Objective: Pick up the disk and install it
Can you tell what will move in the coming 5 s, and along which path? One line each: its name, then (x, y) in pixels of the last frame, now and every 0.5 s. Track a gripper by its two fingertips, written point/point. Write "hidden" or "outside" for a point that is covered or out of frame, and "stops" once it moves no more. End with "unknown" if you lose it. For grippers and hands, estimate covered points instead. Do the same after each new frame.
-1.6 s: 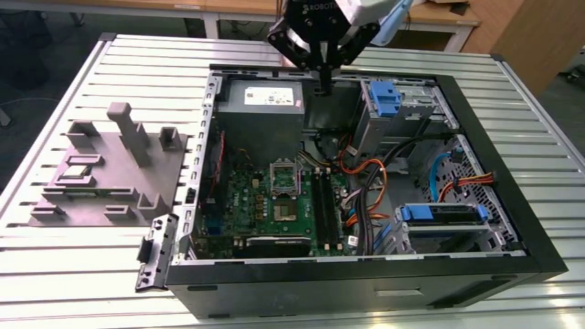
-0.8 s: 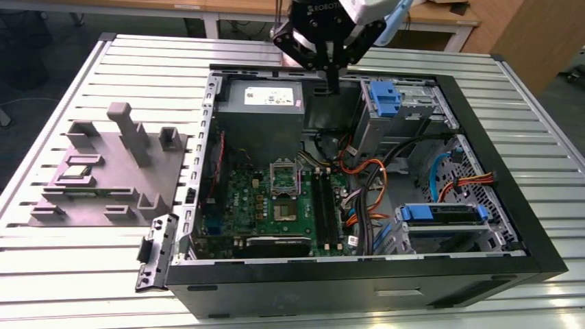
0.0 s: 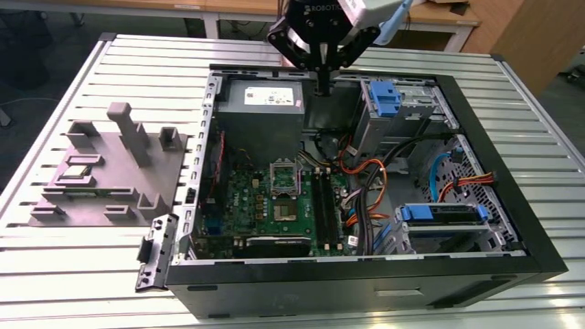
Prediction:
gripper: (325, 93)/(325, 93) (324, 93)/(323, 93) (324, 93)/(323, 93) (324, 93)/(323, 93) (330, 93)/(330, 93) (332, 94)/(332, 94) (333, 96)/(333, 96) (334, 99)/(334, 99) (335, 102)/(334, 102) (338, 103)/(338, 103) (349, 104)/(349, 104)

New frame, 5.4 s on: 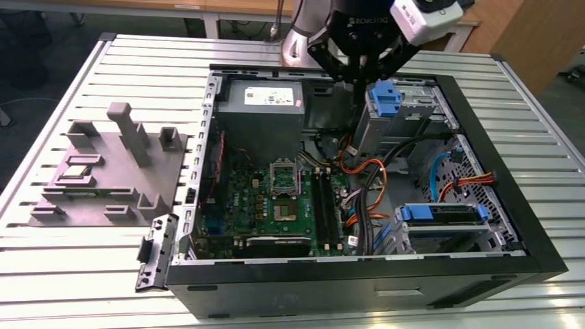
gripper: (358, 104)/(358, 104) (367, 104)/(367, 104) (374, 105)/(374, 105) (376, 105)/(376, 105) (377, 105)/(377, 105) (380, 107)/(380, 107) (391, 107)/(391, 107) (403, 108)/(403, 108) (415, 108)/(415, 108) (423, 108)/(423, 108) (428, 109)/(428, 109)

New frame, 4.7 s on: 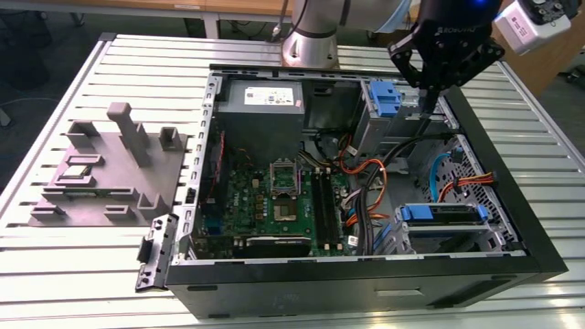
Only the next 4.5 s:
gripper: (425, 109)/(425, 109) (431, 109)/(430, 109) (436, 109)/(436, 109) (441, 110)/(441, 110) (442, 111)/(442, 111) (447, 112)/(447, 112) (451, 113)/(451, 113) (452, 114)/(452, 114) (454, 117)/(454, 117) (455, 120)/(455, 120)

